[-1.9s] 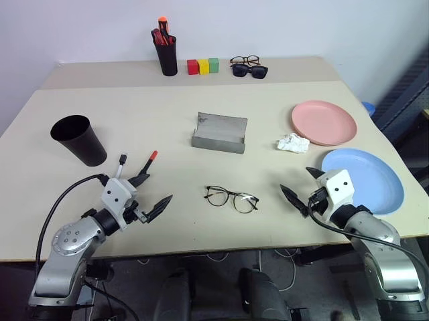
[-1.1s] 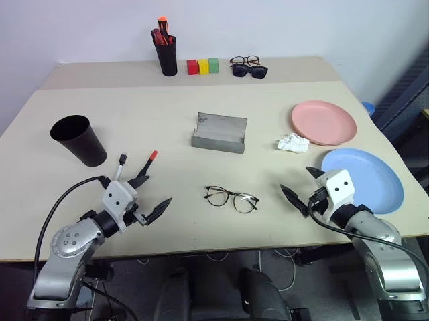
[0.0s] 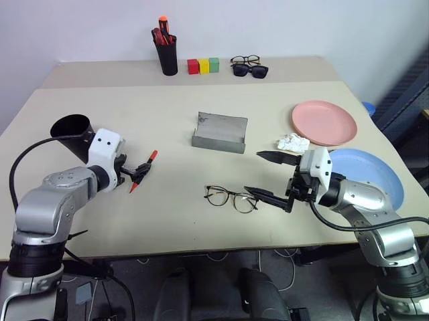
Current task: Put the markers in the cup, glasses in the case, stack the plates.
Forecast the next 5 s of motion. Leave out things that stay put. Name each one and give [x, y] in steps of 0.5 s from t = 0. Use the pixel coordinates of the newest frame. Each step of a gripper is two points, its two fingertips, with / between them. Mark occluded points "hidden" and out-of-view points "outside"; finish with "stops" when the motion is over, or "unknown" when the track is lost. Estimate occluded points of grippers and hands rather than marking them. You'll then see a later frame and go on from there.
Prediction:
red-capped marker: [143, 171] [143, 171] [106, 132] [68, 92] [50, 74] [68, 90] hidden [86, 135] [87, 135] stops
white marker with black cap: hidden [119, 171] [120, 169] [122, 168] [123, 167] [123, 167] [123, 167] [119, 169] [118, 153] [118, 108] [119, 64]
left gripper: [125, 160]/[147, 170] [121, 167]/[156, 169] [91, 128]/[115, 129] [61, 89]/[75, 90] [48, 72]/[55, 72] [65, 88]/[72, 88] [83, 92]/[108, 93] [97, 136]/[128, 137] [105, 144]/[129, 144] [111, 94]/[126, 94] [117, 44]/[123, 44]
right gripper: [243, 187]/[256, 153] [238, 187]/[249, 152] [236, 182]/[248, 149] [235, 178]/[247, 145] [232, 175]/[245, 142] [224, 168]/[236, 135] [223, 164]/[234, 131] [222, 161]/[235, 129] [222, 160]/[237, 128] stops

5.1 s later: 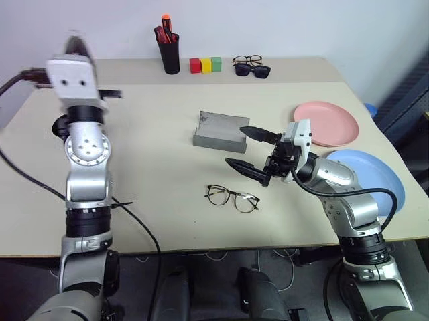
white marker with black cap: [78, 58] [44, 80] [68, 100] hidden hidden hidden hidden hidden hidden hidden hidden
gray glasses case: [222, 132] [224, 132] [224, 132] [224, 132] [224, 132] [221, 130] [216, 129] [215, 146] [207, 156] [218, 158] [225, 160]
left gripper: [72, 36]/[78, 36] [35, 64]/[42, 62] [60, 83]/[66, 82] [78, 99]/[107, 98] [188, 118]/[198, 134] [204, 124]/[206, 138] [204, 141]/[204, 145] [201, 156]/[201, 160] [190, 170]/[190, 173] [203, 171]/[203, 175] [210, 174]/[210, 177]
right gripper: [225, 159]/[239, 128] [223, 157]/[237, 127] [224, 159]/[239, 130] [225, 160]/[240, 130] [257, 177]/[276, 150] [285, 189]/[310, 166] [292, 192]/[321, 170] [286, 186]/[314, 163] [281, 186]/[306, 163] stops

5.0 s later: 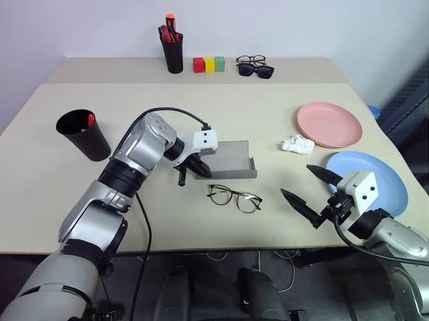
red-capped marker: [93, 132] [93, 132] [93, 132] [93, 132] [91, 133] [91, 133] [88, 134] [84, 136] stops
thin round-framed glasses: [235, 198] [235, 198] [235, 198] [235, 198] [233, 198] [233, 198] [231, 198] [225, 199] [225, 200] [217, 145] [222, 154]
blue plate: [367, 185] [366, 184] [365, 183] [366, 184] [365, 183] [365, 183] [363, 181] [359, 180] stops
pink plate: [330, 125] [329, 125] [328, 125] [329, 125] [327, 124] [327, 124] [324, 123] stops
left gripper: [210, 174]/[210, 177] [199, 160]/[204, 170] [183, 141]/[195, 159] [162, 155]/[174, 178] [158, 174]/[166, 203] [164, 175]/[172, 203] [163, 178]/[172, 206] [162, 189]/[165, 222] [163, 191]/[165, 224] [164, 189]/[167, 222] [161, 193]/[166, 225]
right gripper: [280, 189]/[306, 165] [270, 195]/[292, 169] [257, 202]/[275, 174] [241, 203]/[254, 174] [234, 211]/[243, 182] [225, 214]/[233, 184] [221, 213]/[229, 186] [221, 201]/[224, 193] [223, 198]/[224, 194] [216, 147]/[217, 144] [220, 156]/[221, 153]

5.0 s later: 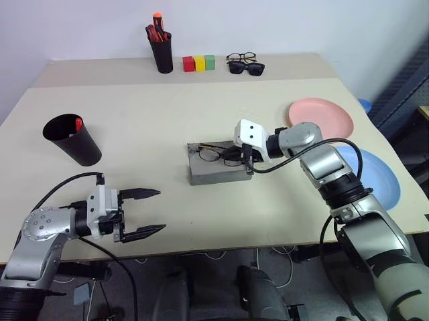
red-capped marker: [83, 136] [85, 135] [88, 134] [90, 133] [92, 132] [92, 132] [92, 132] [92, 132] [89, 134] stops
gray glasses case: [218, 163] [220, 163] [222, 163] [224, 163] [232, 181] [245, 197] stops
thin round-framed glasses: [222, 154] [224, 161] [224, 165] [225, 168] [232, 181] hidden hidden hidden hidden hidden hidden
blue plate: [359, 180] [360, 181] [363, 182] [365, 183] [367, 185] [367, 185] [369, 181] [367, 175] [373, 112] [350, 105] [335, 108]
pink plate: [321, 121] [323, 122] [325, 123] [327, 124] [329, 125] [329, 125] [328, 124] [324, 116] [320, 114] stops
left gripper: [161, 193]/[166, 225] [172, 170]/[176, 194] [187, 144]/[190, 156] [206, 134]/[208, 137] [218, 168]/[219, 171] [241, 175]/[241, 177] [261, 152]/[269, 181] [257, 150]/[265, 178] [253, 150]/[263, 178] [244, 150]/[254, 177] [237, 152]/[248, 178]
right gripper: [220, 156]/[221, 153] [240, 176]/[247, 165] [265, 198]/[278, 178] [285, 214]/[305, 187] [286, 207]/[309, 181] [308, 191]/[337, 175] [316, 185]/[337, 176] [330, 179]/[334, 176] [333, 120]/[337, 117] [310, 123]/[316, 119] [293, 136]/[302, 131]

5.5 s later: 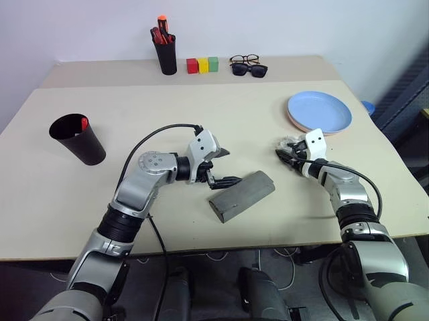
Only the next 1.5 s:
crumpled white tissue: [292, 145] [305, 118] [308, 114] [306, 114]
left gripper: [230, 153]/[242, 179] [229, 149]/[243, 175] [213, 144]/[231, 167] [204, 152]/[224, 173]
right gripper: [276, 150]/[288, 143] [297, 122]/[304, 118] [314, 107]/[337, 99] [308, 124]/[329, 113]

